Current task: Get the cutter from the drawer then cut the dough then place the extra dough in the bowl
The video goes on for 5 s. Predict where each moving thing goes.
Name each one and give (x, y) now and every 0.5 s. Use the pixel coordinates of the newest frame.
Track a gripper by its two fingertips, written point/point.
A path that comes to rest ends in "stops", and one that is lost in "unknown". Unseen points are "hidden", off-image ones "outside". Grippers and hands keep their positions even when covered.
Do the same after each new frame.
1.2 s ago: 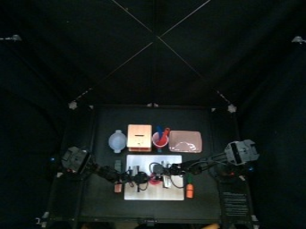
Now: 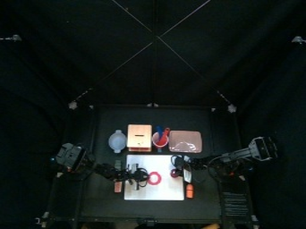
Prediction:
pink dough ring: (154, 178) (154, 178) (154, 178) (154, 178) (154, 178) (154, 178) (156, 175) (150, 161) (128, 138) (118, 141) (117, 140)
robot's left gripper: (149, 173)/(148, 180) (149, 172)/(149, 179) (151, 166)/(151, 176) (153, 167)/(152, 177) (153, 170)/(152, 178) (153, 172)/(152, 178) (154, 172)/(154, 177) (153, 161)/(153, 167) (125, 135)/(126, 139) (117, 138)/(119, 141) (117, 137)/(119, 141)
robot's right gripper: (174, 177)/(173, 172) (172, 180)/(171, 170) (168, 178)/(168, 168) (167, 178)/(167, 168) (167, 179)/(167, 168) (167, 179)/(167, 168) (167, 179)/(167, 168) (167, 178)/(167, 168) stops

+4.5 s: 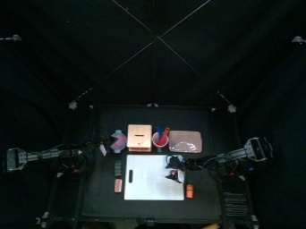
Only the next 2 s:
robot's left gripper: (117, 138)/(119, 141) (117, 137)/(119, 141) (116, 135)/(120, 143) (121, 140)/(125, 148) (125, 150)/(125, 162)
robot's right gripper: (166, 178)/(166, 167) (165, 178)/(165, 167) (165, 177)/(165, 167) (161, 174)/(162, 163) (164, 169)/(164, 157)

